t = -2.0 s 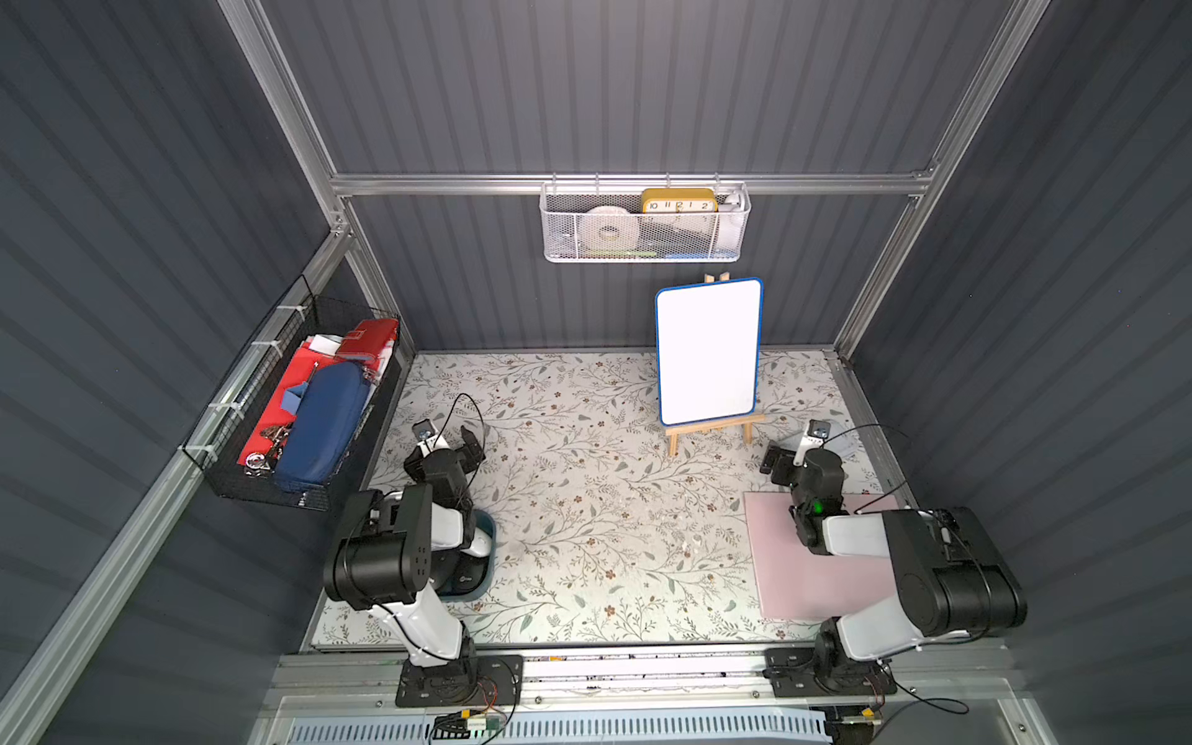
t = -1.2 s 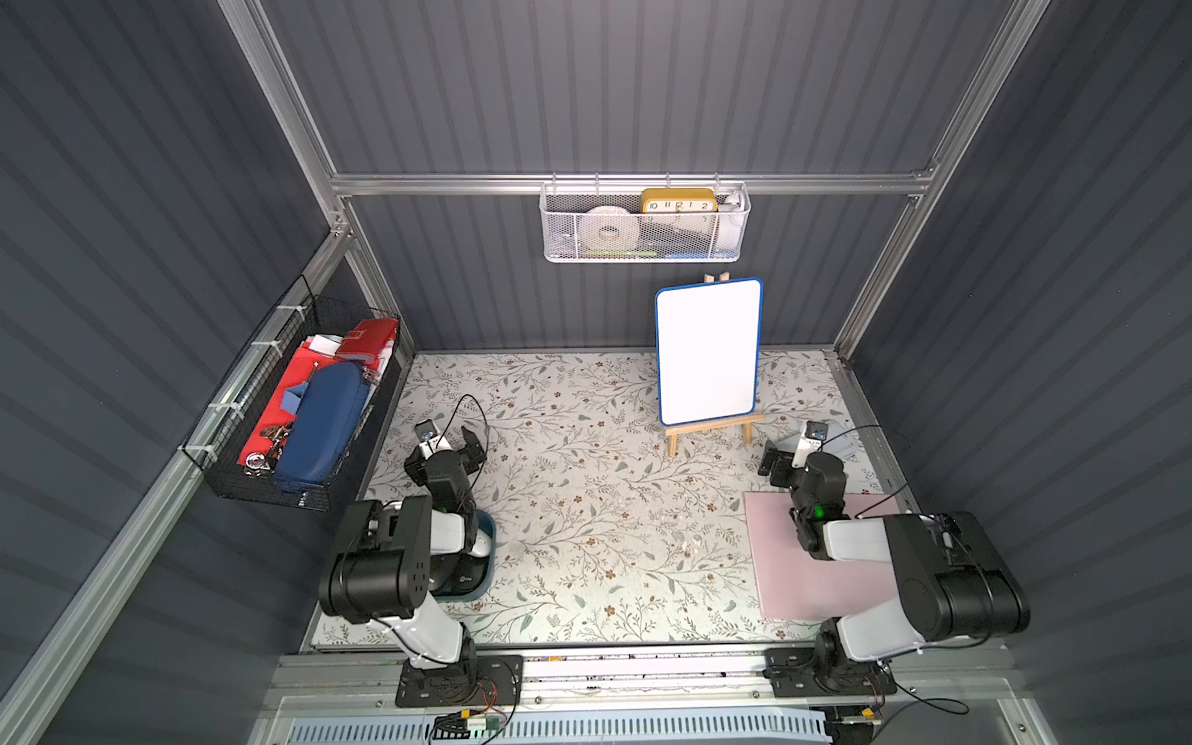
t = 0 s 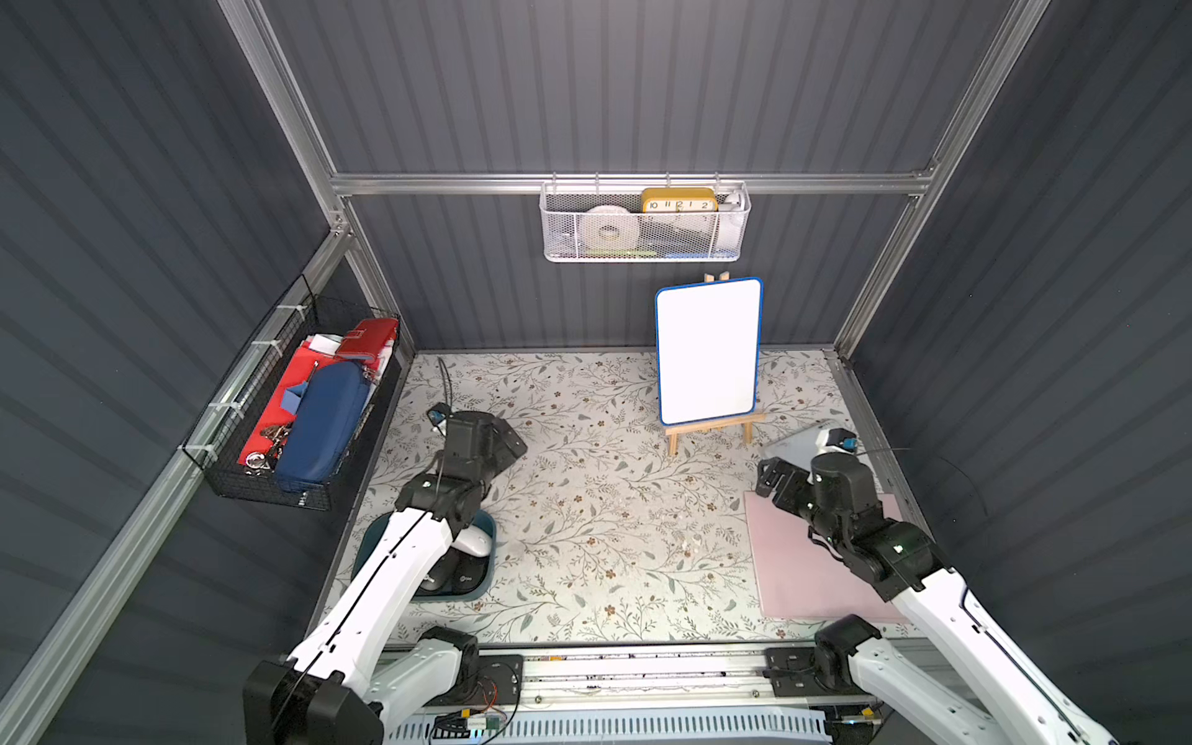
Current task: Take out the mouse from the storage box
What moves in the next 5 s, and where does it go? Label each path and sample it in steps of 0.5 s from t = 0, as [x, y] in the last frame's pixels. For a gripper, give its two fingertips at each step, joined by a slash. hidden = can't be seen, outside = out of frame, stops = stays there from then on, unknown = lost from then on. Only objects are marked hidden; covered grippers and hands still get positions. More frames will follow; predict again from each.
teal storage box: [425, 555] [425, 555] [425, 555] [473, 551] [510, 539] [533, 531] [542, 527] [566, 518] [597, 506] [621, 495] [628, 492]
long white mouse: [468, 540] hidden hidden hidden hidden [568, 516] [576, 512] [596, 503] [625, 493] [647, 482] [654, 479]
glossy black mouse: hidden hidden hidden hidden hidden [509, 544] [518, 541] [541, 533] [572, 519] [596, 507] [603, 503]
black mouse: [438, 570] hidden hidden [482, 566] [521, 552] [544, 544] [553, 541] [577, 533] [606, 520] [630, 508] [637, 505]
small black mouse: [469, 574] [469, 574] [469, 574] [514, 566] [552, 555] [575, 548] [585, 544] [608, 535] [635, 523] [656, 512] [663, 508]
grey mouse: hidden [391, 557] [391, 557] hidden hidden hidden [507, 532] [530, 525] hidden [592, 497] [592, 497]
robot's left gripper: [469, 462]/[509, 431] [484, 528]/[525, 495] [490, 541]/[530, 510] [539, 529]/[577, 506] [594, 501]/[636, 482] [470, 511]/[507, 470] [454, 539]/[485, 496] [496, 532]/[528, 497] [529, 512]/[563, 481] [569, 496]/[603, 468] [546, 485]/[583, 457]
robot's right gripper: [764, 463]/[808, 480] [717, 484]/[762, 492] [722, 481]/[768, 490] [728, 480]/[774, 490] [724, 483]/[770, 493] [666, 503]/[711, 503] [615, 525]/[657, 519] [607, 530]/[649, 526] [624, 498]/[661, 504] [643, 486]/[681, 494] [669, 482]/[711, 479]

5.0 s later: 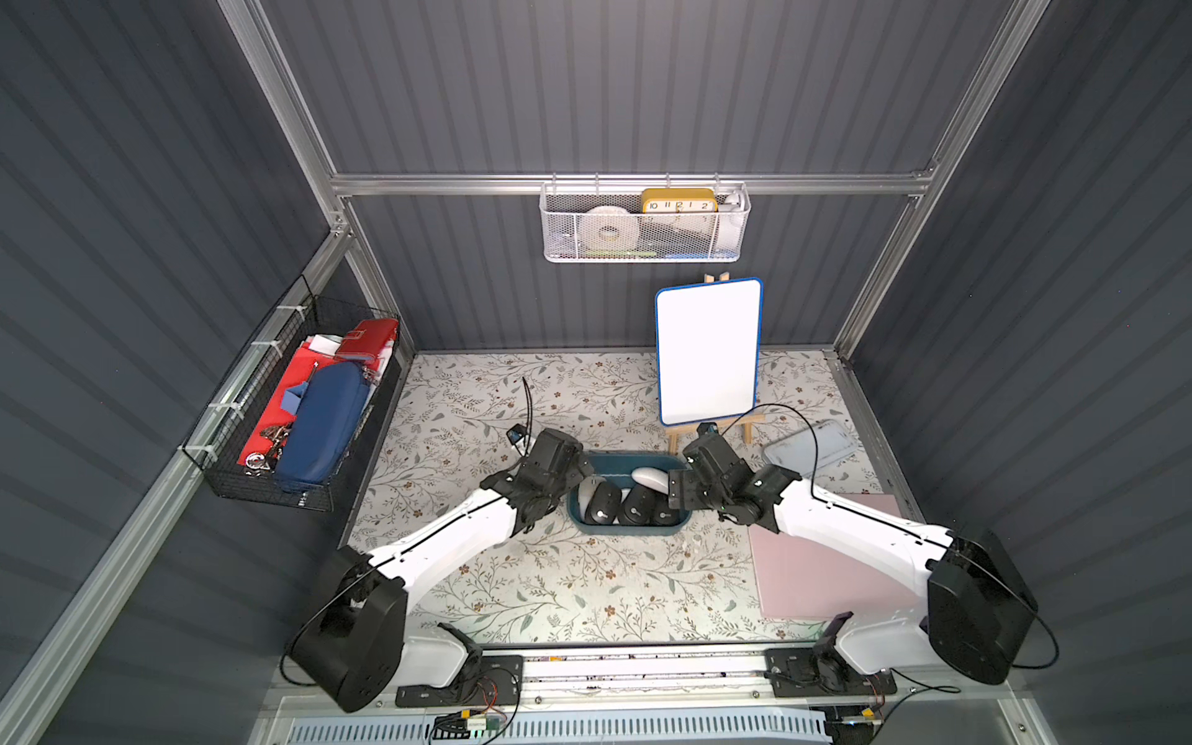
robot's left gripper: [546, 485]/[583, 457] [518, 482]/[557, 452] [514, 487]/[553, 458] [513, 490]/[552, 460] stops
robot's right gripper: [669, 482]/[711, 479] [650, 495]/[683, 469] [654, 496]/[675, 473] [656, 489]/[671, 470] [650, 483]/[661, 468] [649, 480]/[658, 468] [669, 466]/[682, 456] [716, 506]/[733, 501] [723, 538]/[739, 535] [721, 554]/[736, 552] [706, 557]/[733, 553]

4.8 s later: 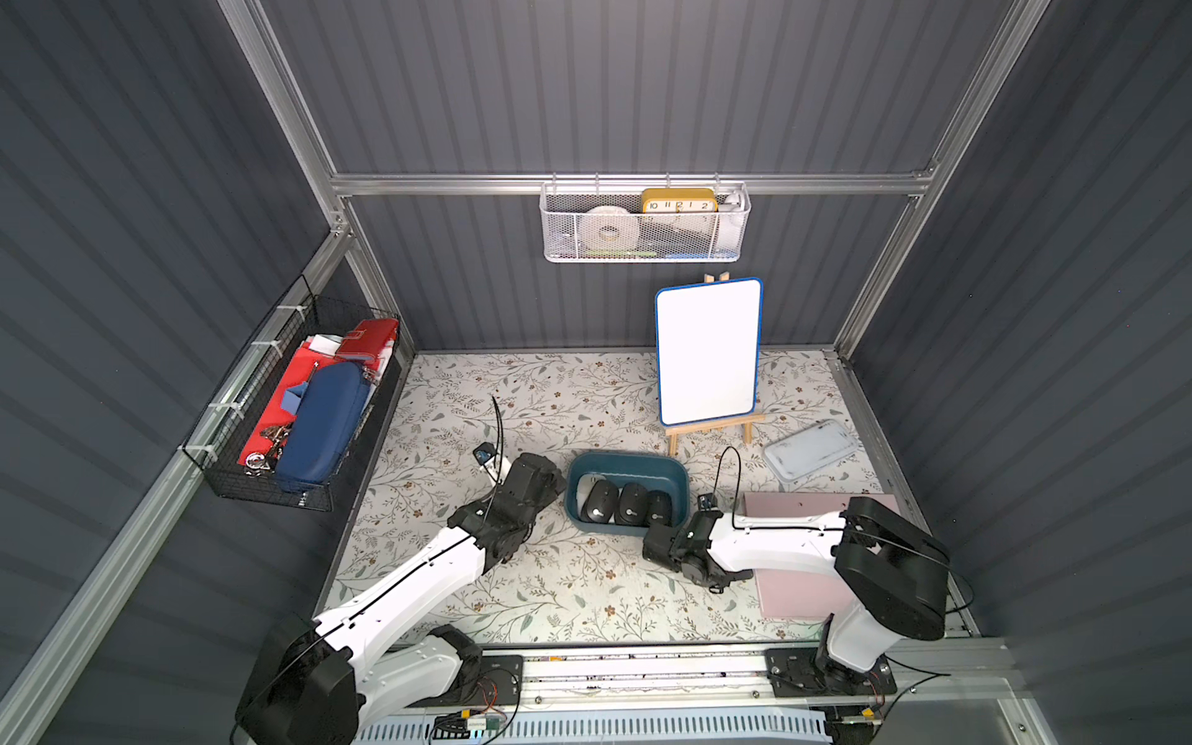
black mouse: [631, 503] [631, 503] hidden hidden hidden hidden hidden [629, 484] [560, 471] [528, 473] [530, 482]
robot's left gripper: [512, 497]/[551, 468] [511, 496]/[551, 468] [574, 465]/[622, 456] [611, 491]/[657, 498] [621, 499]/[664, 506] [619, 500]/[654, 507] [622, 499]/[651, 505] [621, 482]/[651, 486] [535, 449]/[565, 442] [509, 473]/[536, 462] [516, 481]/[544, 471]
robot's right gripper: [713, 557]/[736, 554] [692, 549]/[724, 544] [702, 519]/[741, 517] [719, 499]/[758, 500] [730, 502]/[768, 507] [729, 502]/[768, 507] [729, 504]/[768, 509] [729, 503]/[767, 509] [722, 507]/[760, 511] [712, 506]/[749, 509] [707, 508]/[744, 512]

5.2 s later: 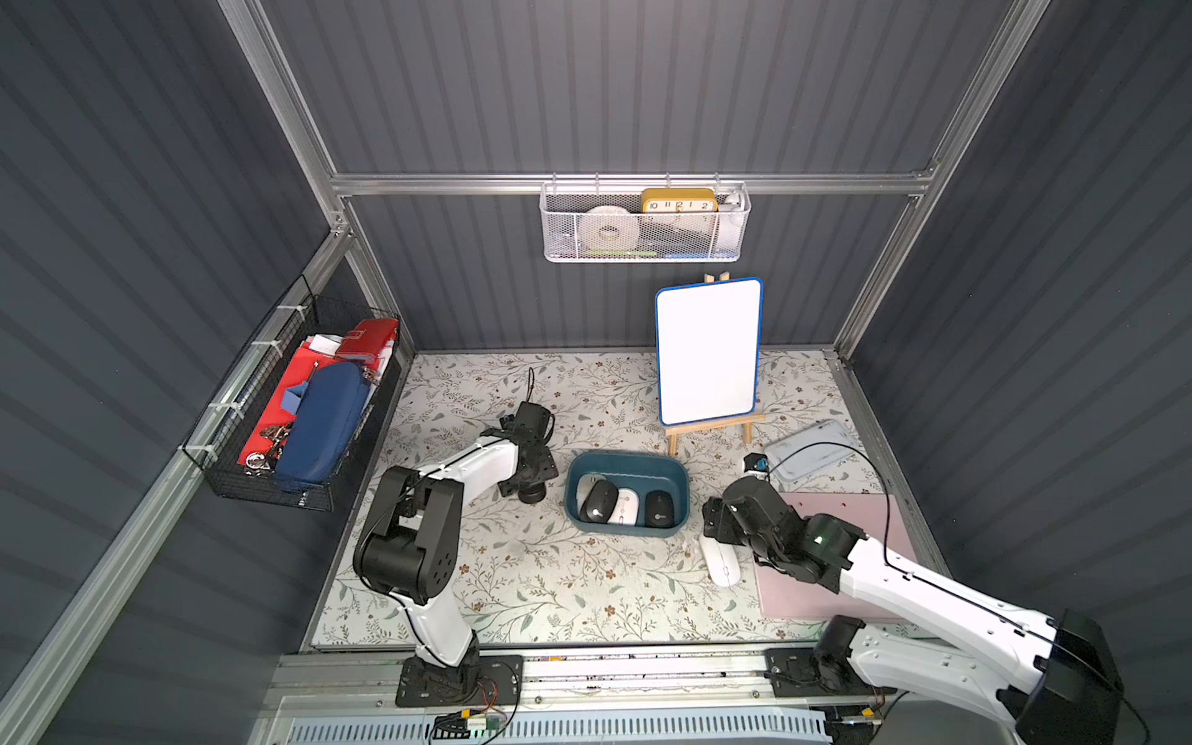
glossy black mouse: [600, 499] [600, 499] [600, 499] hidden hidden hidden hidden hidden [726, 490] [716, 499] [713, 502]
robot's left gripper: [514, 483]/[546, 471] [485, 471]/[528, 448] [467, 482]/[511, 455] [467, 482]/[510, 455] [466, 481]/[509, 454] [466, 481]/[509, 454] [474, 481]/[516, 455] [481, 477]/[523, 452] [487, 472]/[529, 447] stops
robot's right gripper: [704, 505]/[740, 509] [645, 504]/[681, 502] [586, 495]/[623, 496] [577, 504]/[615, 507] [574, 501]/[606, 505] [578, 501]/[605, 504] [587, 478]/[616, 481] [670, 467]/[698, 473] [714, 481]/[742, 488] [703, 493]/[730, 500] [698, 497]/[725, 503]

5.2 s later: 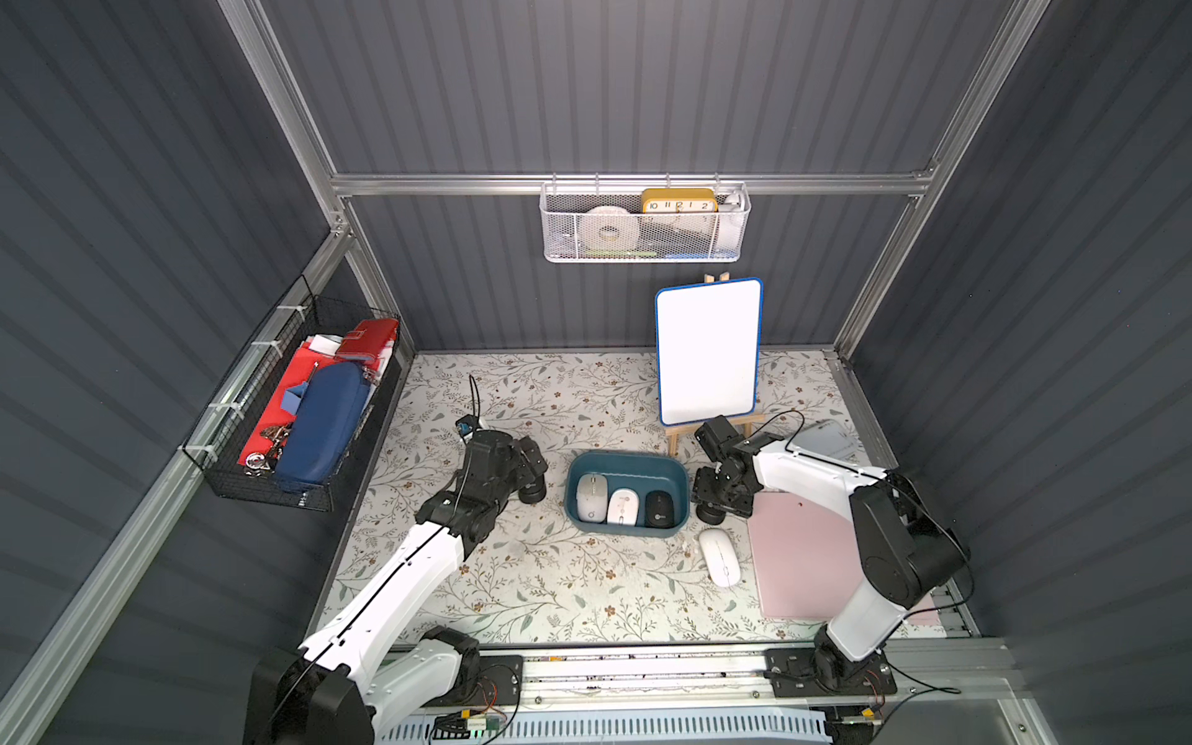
robot's left gripper: [494, 470]/[536, 446] [550, 444]/[595, 430] [587, 481]/[633, 481] [579, 490]/[621, 488] [575, 496]/[615, 492] [575, 500]/[611, 495] [583, 500]/[614, 496] [585, 492]/[616, 488] [589, 502]/[623, 498] [545, 559]/[580, 547] [527, 577]/[559, 560]

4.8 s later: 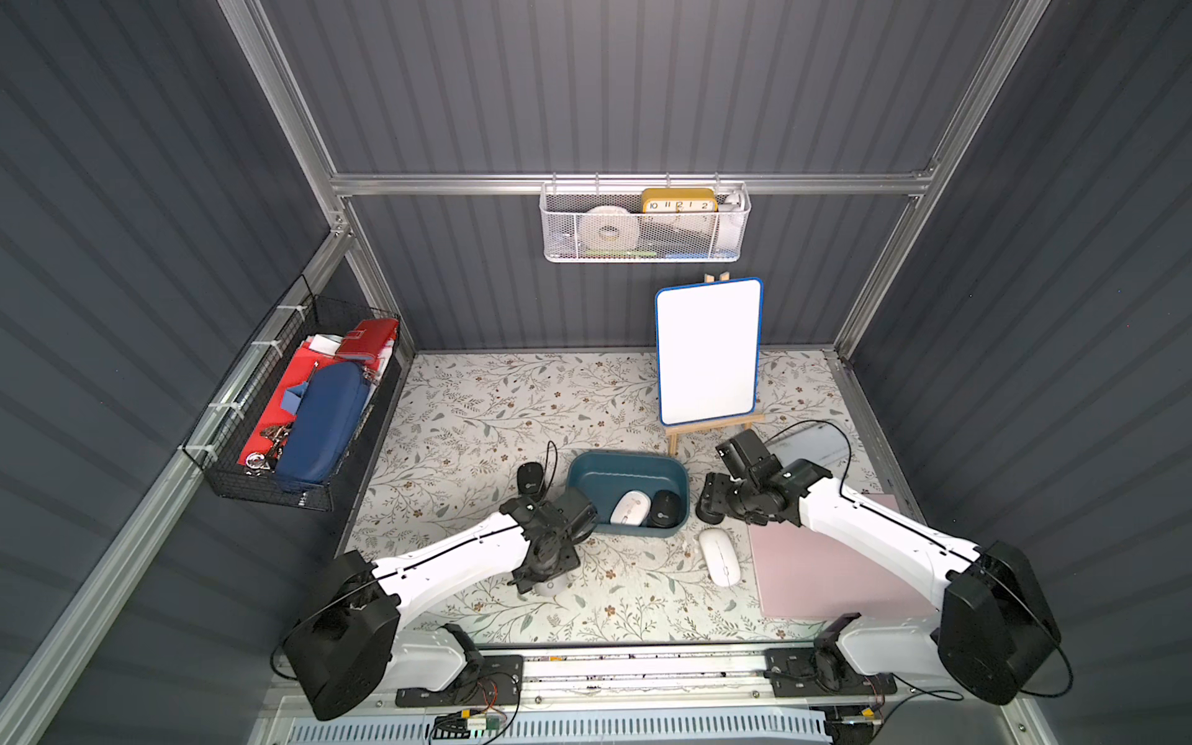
robot's left gripper: [530, 577]/[563, 561] [530, 576]/[561, 559] [518, 549]/[558, 525] [485, 495]/[528, 465] [475, 502]/[519, 472] [473, 503]/[517, 473] [474, 503]/[518, 474] [475, 503]/[519, 474] [477, 503]/[522, 475] [478, 504]/[524, 475] [467, 505]/[510, 473]
robot's right gripper: [702, 493]/[734, 500] [700, 497]/[732, 503] [692, 496]/[725, 501] [626, 496]/[660, 499] [610, 504]/[646, 509] [595, 497]/[630, 500] [597, 499]/[636, 497] [596, 507]/[630, 503] [600, 502]/[626, 498] [599, 485]/[627, 482] [595, 519]/[624, 509]

